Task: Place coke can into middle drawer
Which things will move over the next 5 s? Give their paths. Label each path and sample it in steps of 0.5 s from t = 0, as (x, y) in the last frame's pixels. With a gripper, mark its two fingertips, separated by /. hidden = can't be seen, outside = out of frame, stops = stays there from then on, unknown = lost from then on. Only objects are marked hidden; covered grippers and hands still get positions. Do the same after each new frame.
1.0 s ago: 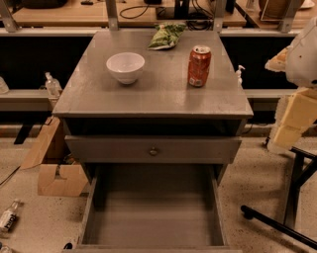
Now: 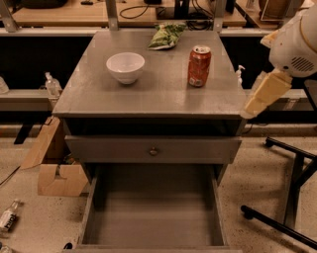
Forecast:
red coke can: (199, 66) (199, 66) (199, 66) (199, 66) (199, 66) (199, 66) (199, 66) (198, 66) (193, 65) (190, 63) (179, 59)
robot gripper: (245, 115)/(262, 41) (227, 101)/(254, 40) (209, 87)/(247, 38) (198, 77)/(243, 38) (194, 74)/(238, 39) (190, 70)/(232, 41) (190, 68)/(231, 44) (189, 66)/(219, 51) (184, 62)/(200, 53) (180, 61)/(195, 52) (168, 58)/(182, 47)

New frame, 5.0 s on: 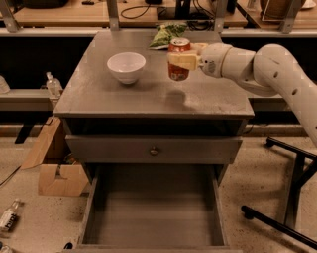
red coke can: (179, 59) (178, 80) (177, 101) (174, 118) (170, 125) (153, 151) (139, 172) (133, 184) (129, 192) (128, 193) (127, 194)
robot gripper: (168, 58)/(182, 47) (167, 80)/(180, 66) (165, 102)/(179, 86) (162, 119)/(177, 101) (158, 126)/(172, 108) (142, 155)/(156, 136) (129, 178)/(142, 158) (125, 190)/(136, 171) (121, 197)/(132, 180) (120, 197)/(131, 182) (119, 198)/(130, 183)

